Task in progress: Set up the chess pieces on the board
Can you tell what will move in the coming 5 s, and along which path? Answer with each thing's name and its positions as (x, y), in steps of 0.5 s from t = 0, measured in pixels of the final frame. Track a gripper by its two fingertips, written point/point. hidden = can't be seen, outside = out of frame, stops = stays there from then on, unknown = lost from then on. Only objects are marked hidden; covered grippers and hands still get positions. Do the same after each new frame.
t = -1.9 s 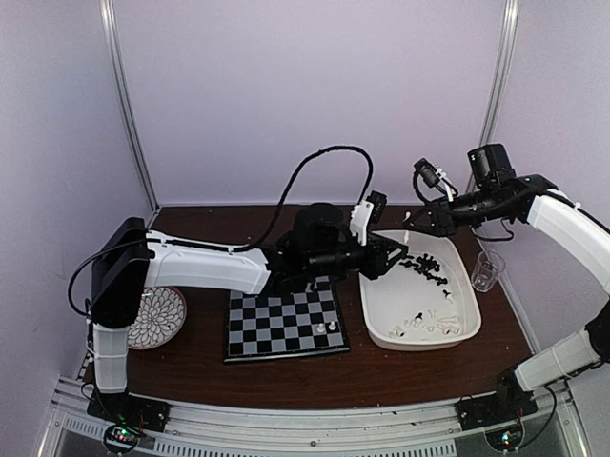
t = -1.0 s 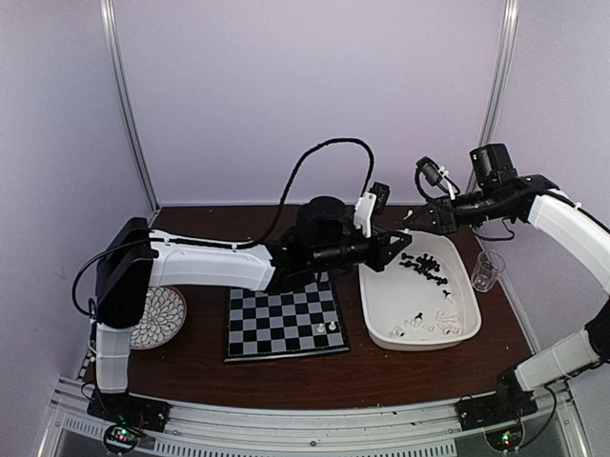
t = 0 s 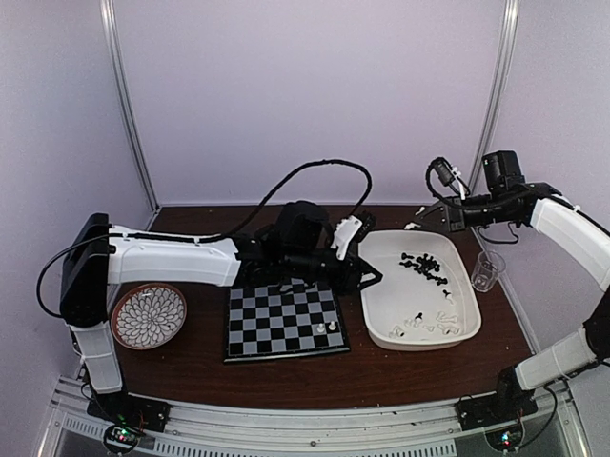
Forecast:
white chess bishop: (412, 226) (410, 226) (411, 226) (412, 227) (409, 240) (391, 252) (312, 280) (261, 315) (260, 336) (265, 344) (263, 345)
white chess pawn: (396, 329) (396, 329) (396, 329) (395, 329) (391, 326) (388, 324) (383, 322) stops
robot's left gripper: (371, 270)/(380, 277) (390, 229)/(402, 235) (403, 228)/(407, 230) (404, 228)/(405, 228) (398, 247)/(398, 248) (385, 255)/(385, 255) (302, 267)/(303, 268) (249, 317)/(250, 318) (258, 333)/(259, 334) (263, 341)/(263, 342) (261, 343)/(262, 344)
robot's right gripper: (415, 221)/(416, 220) (412, 219)/(413, 220) (412, 223)/(413, 223) (411, 222)/(413, 223) (419, 219)/(420, 221) (425, 231)/(426, 231) (431, 250)/(435, 247) (431, 254)/(435, 250) stops

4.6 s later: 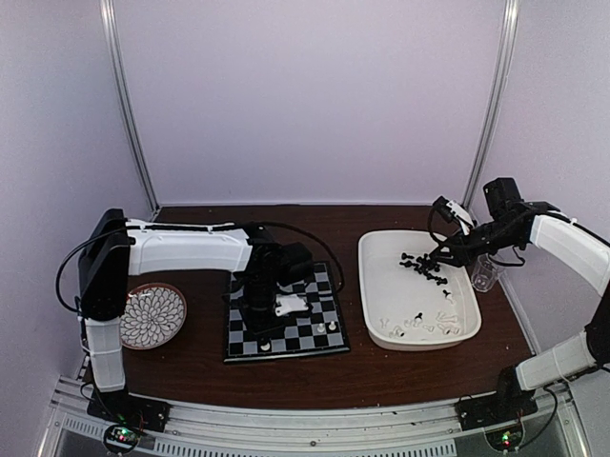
robot's left gripper: (262, 342)/(263, 343) (260, 341)/(262, 345) (261, 335)/(266, 346) (267, 258)/(278, 271) (308, 264)/(322, 273) (321, 249)/(333, 258) (307, 255)/(320, 266) (303, 258)/(316, 268) stops
robot's right gripper: (431, 257)/(435, 253) (431, 257)/(435, 253) (431, 257)/(435, 253) (434, 261)/(439, 256) (446, 287)/(450, 280) (450, 282)/(454, 274) (452, 288)/(457, 280) (448, 294)/(452, 286) (444, 297)/(448, 290) (447, 302)/(452, 295) (446, 306)/(449, 301)

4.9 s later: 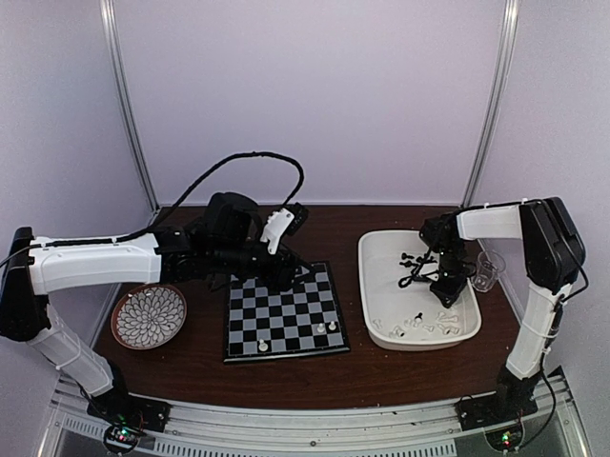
small white chess piece: hidden hidden hidden hidden (408, 219) hidden hidden hidden (359, 231) (305, 271) hidden
black chess pawn: hidden (436, 268) (423, 274) (408, 280) (397, 283) (392, 280) (387, 276) (394, 279) (396, 279) (395, 278) (391, 278)
robot's left gripper: (302, 262)/(315, 272) (311, 251)/(324, 261) (353, 224)/(367, 230) (392, 225)/(402, 229) (403, 223)/(411, 227) (404, 220)/(411, 223) (403, 217)/(410, 221) (405, 218)/(408, 220) (391, 233)/(394, 234) (289, 271)/(292, 274) (223, 332)/(226, 334)
robot's right gripper: (447, 306)/(450, 301) (436, 277)/(440, 274) (413, 225)/(416, 223) (409, 219)/(411, 219) (407, 210)/(408, 212) (407, 210)/(408, 212) (406, 210)/(408, 212) (407, 212)/(408, 213) (430, 194)/(434, 200) (437, 226)/(443, 224) (435, 249)/(442, 244)

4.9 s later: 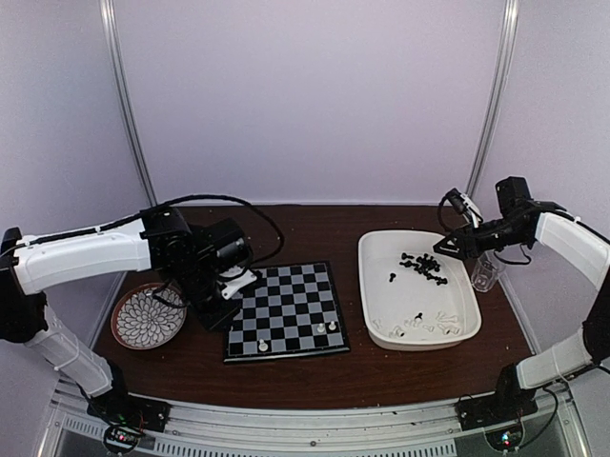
black chess pawn: (392, 277) (387, 282) (383, 286) (382, 291) (388, 293) stops
robot's left gripper: (225, 327)/(228, 330) (233, 342)/(235, 344) (235, 347)/(237, 349) (236, 347)/(238, 349) (235, 348)/(237, 349) (235, 347)/(237, 348) (232, 345)/(237, 348) (225, 340)/(240, 349) (233, 253)/(248, 263) (272, 271)/(286, 285) (276, 271)/(290, 284)
robot's right gripper: (435, 249)/(442, 244) (436, 251)/(443, 247) (436, 253)/(443, 248) (436, 253)/(443, 248) (436, 253)/(443, 248) (436, 253)/(443, 248) (436, 253)/(443, 248) (436, 252)/(444, 247) (429, 282)/(433, 274) (446, 312)/(449, 303) (447, 309)/(448, 299)

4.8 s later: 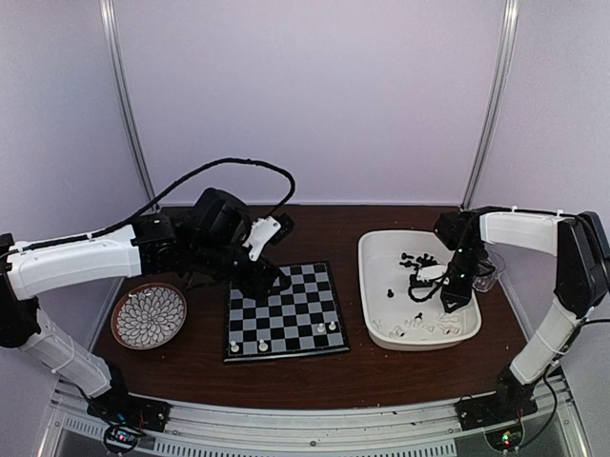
tall white chess piece: (448, 320) (448, 320) (448, 320) (446, 321) (441, 318) (430, 293) (419, 268) hidden hidden hidden hidden
robot's left gripper: (275, 271)/(289, 285) (275, 270)/(289, 283) (275, 269)/(289, 282) (275, 269)/(289, 282) (276, 270)/(290, 283) (298, 262)/(312, 274) (364, 268)/(377, 273) (391, 268)/(401, 269) (395, 268)/(403, 268) (400, 265)/(405, 265) (400, 265)/(406, 265)
robot's right gripper: (448, 311)/(450, 302) (449, 316)/(446, 307) (443, 318)/(440, 311) (443, 321)/(439, 312) (437, 316)/(436, 312) (433, 298)/(433, 295) (416, 272)/(416, 269) (404, 273)/(405, 268) stops

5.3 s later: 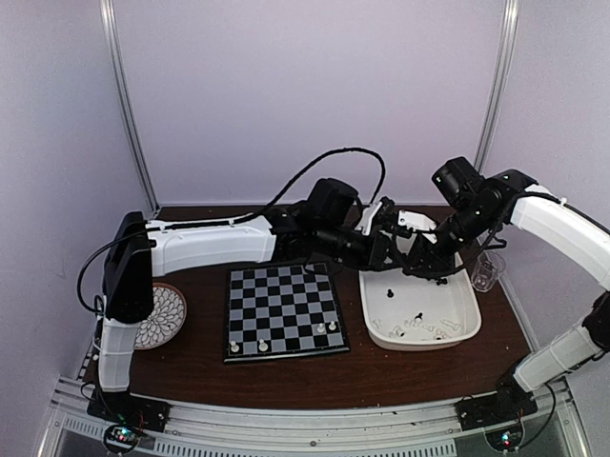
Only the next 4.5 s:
tall white chess piece: hidden hidden hidden hidden hidden hidden hidden (397, 267) (364, 272) (305, 301)
robot's left gripper: (400, 265)/(406, 264) (398, 265)/(405, 265) (394, 266)/(403, 266) (389, 267)/(398, 267) (391, 265)/(399, 264) (391, 264)/(397, 263) (392, 268)/(396, 267) (394, 266)/(396, 266) (367, 268)/(369, 267) (307, 293)/(308, 294)
robot's right gripper: (405, 272)/(405, 267) (404, 272)/(404, 268) (403, 273)/(404, 269) (399, 270)/(400, 265) (398, 270)/(398, 265) (397, 271)/(398, 266) (398, 273)/(398, 268) (399, 274)/(400, 266) (423, 251)/(426, 237) (420, 274)/(424, 262)

